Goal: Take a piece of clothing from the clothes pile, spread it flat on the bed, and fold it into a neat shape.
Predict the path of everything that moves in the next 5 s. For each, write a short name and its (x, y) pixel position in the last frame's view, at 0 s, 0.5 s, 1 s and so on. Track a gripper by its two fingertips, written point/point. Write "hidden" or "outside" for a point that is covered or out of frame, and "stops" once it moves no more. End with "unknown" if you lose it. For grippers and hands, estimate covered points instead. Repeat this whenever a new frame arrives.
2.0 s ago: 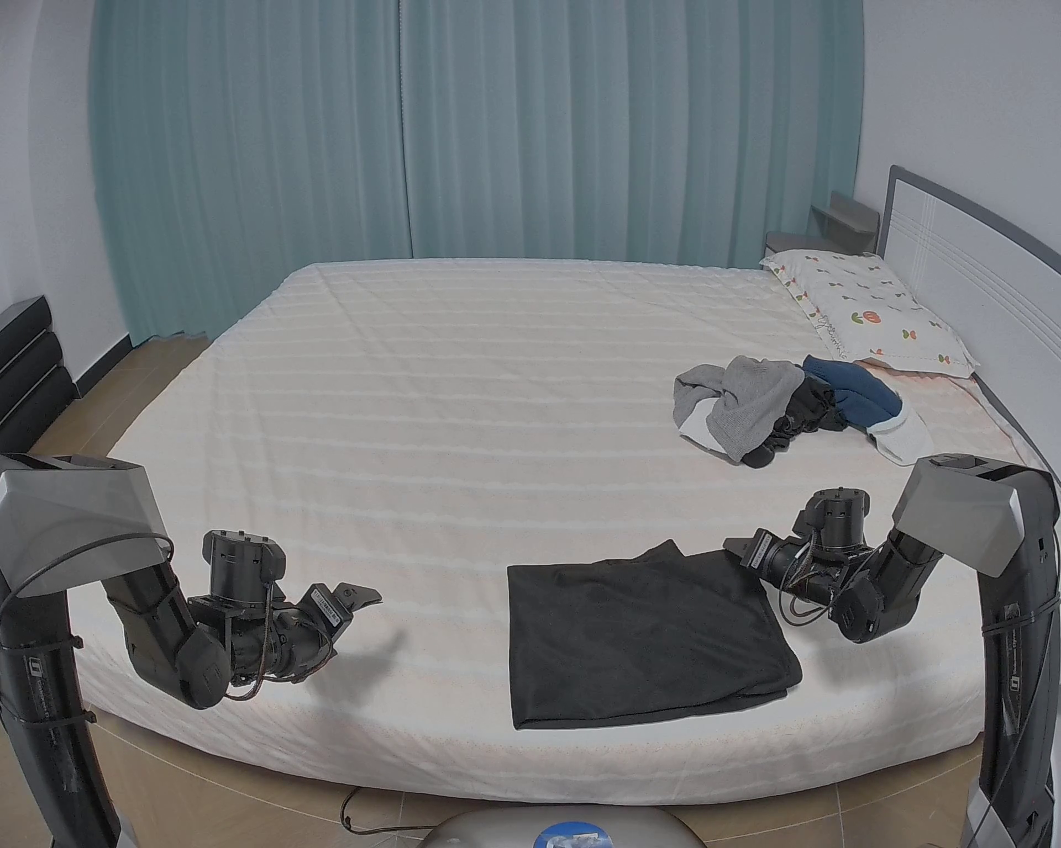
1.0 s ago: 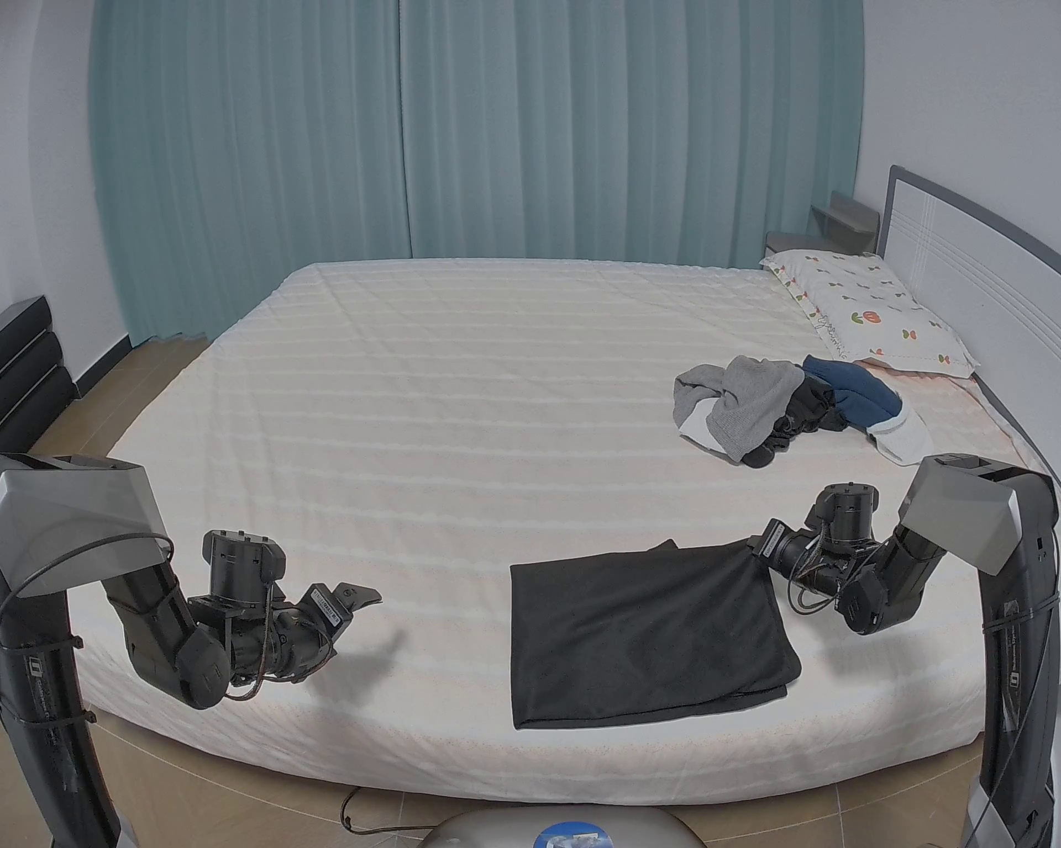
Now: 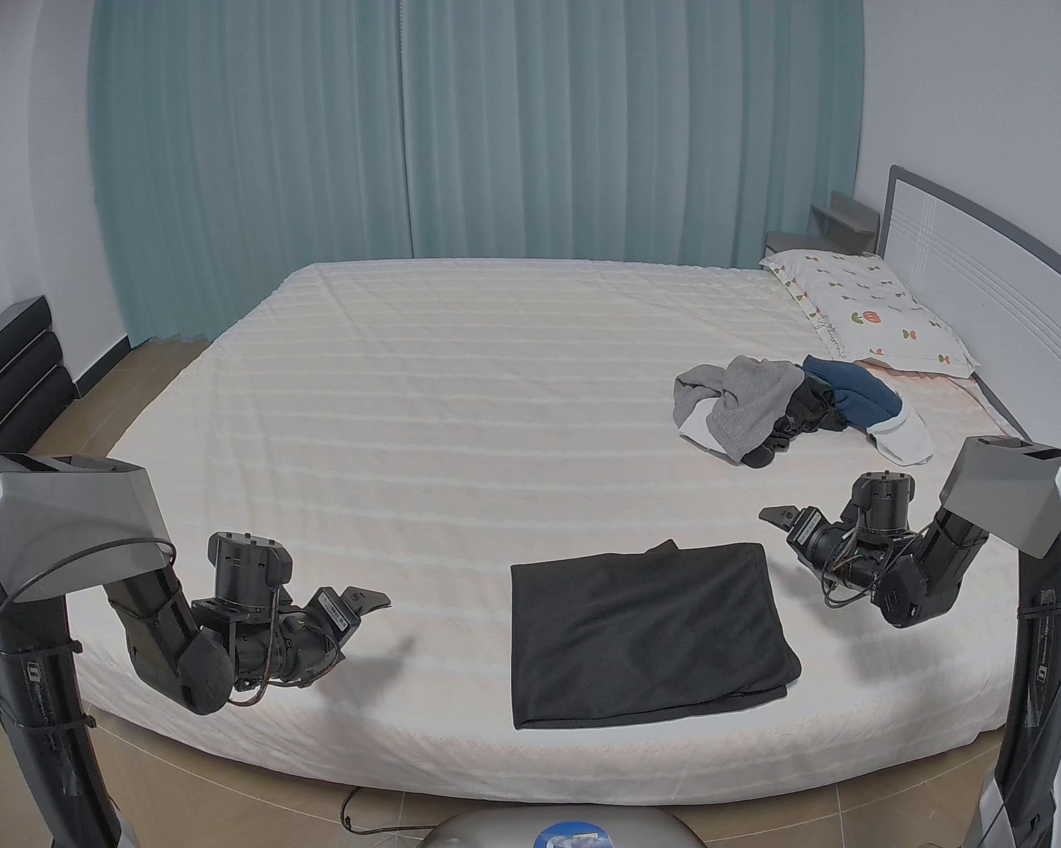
black folded garment: (647, 634) (647, 634) (597, 636) (532, 639) (527, 648) (527, 648) (526, 648) (525, 648) (525, 647) (528, 647) (533, 651)
robot's left gripper: (342, 654)/(386, 602) (364, 662)/(408, 607) (379, 672)/(426, 618) (384, 641)/(433, 591) (371, 625)/(432, 607) (373, 646)/(433, 628) (394, 639)/(412, 634) (396, 637)/(400, 635) stops
robot's right gripper: (765, 509)/(801, 551) (785, 548)/(815, 598) (788, 566)/(814, 616) (788, 562)/(810, 612) (781, 573)/(805, 622) (780, 575)/(804, 624) (780, 576)/(803, 625) stops

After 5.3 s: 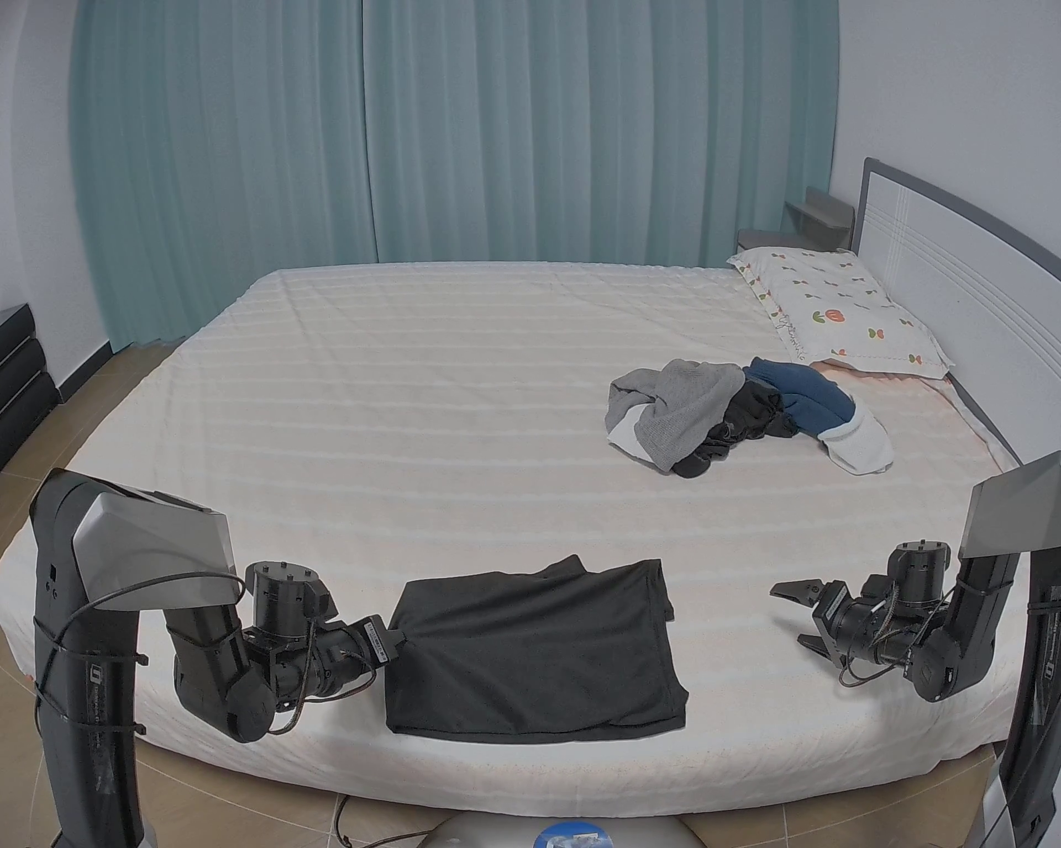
black folded garment: (535, 654) (536, 654) (537, 658) (538, 660) (541, 663) (549, 668) stops
robot's left gripper: (395, 636)/(399, 635) (394, 637)/(398, 635) (392, 637)/(395, 636) (391, 640)/(395, 639) (393, 643)/(397, 642) (404, 651)/(408, 650) (382, 660)/(440, 631) (359, 633)/(414, 597) (311, 572)/(375, 541) (179, 498)/(254, 468) (51, 532)/(116, 511)
robot's right gripper: (778, 583)/(803, 630) (778, 582)/(803, 629) (776, 578)/(802, 626) (760, 586)/(788, 632) (755, 588)/(784, 634) (755, 589)/(784, 635) (755, 590)/(784, 635) (751, 594)/(784, 638) (775, 562)/(818, 602) (856, 524)/(912, 533) (965, 604)/(1019, 585)

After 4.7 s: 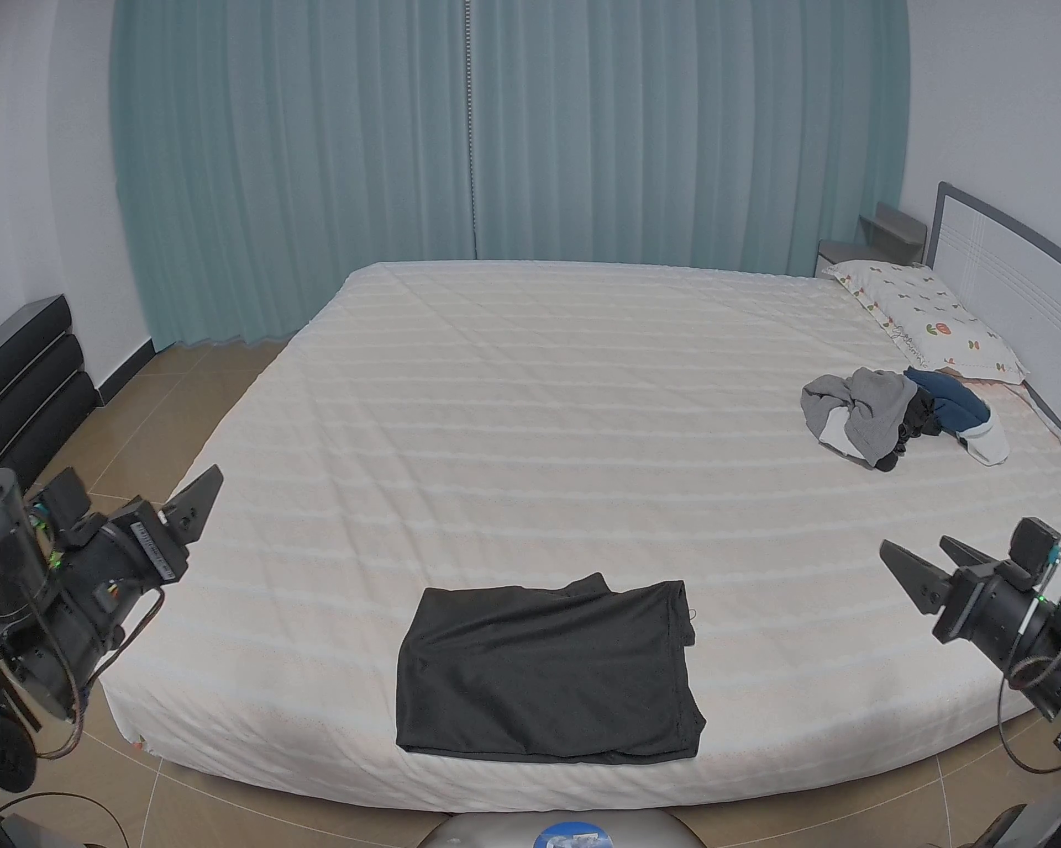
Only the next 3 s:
robot's left gripper: (135, 506)/(210, 478) (14, 545)/(70, 526) outside/(9, 658) outside/(39, 680) (33, 690)/(109, 732) (39, 694)/(114, 737) (50, 703)/(125, 746)
robot's right gripper: (895, 539)/(951, 537) (991, 638)/(1044, 613) (1049, 710)/outside outside (996, 714)/(1053, 674) stops

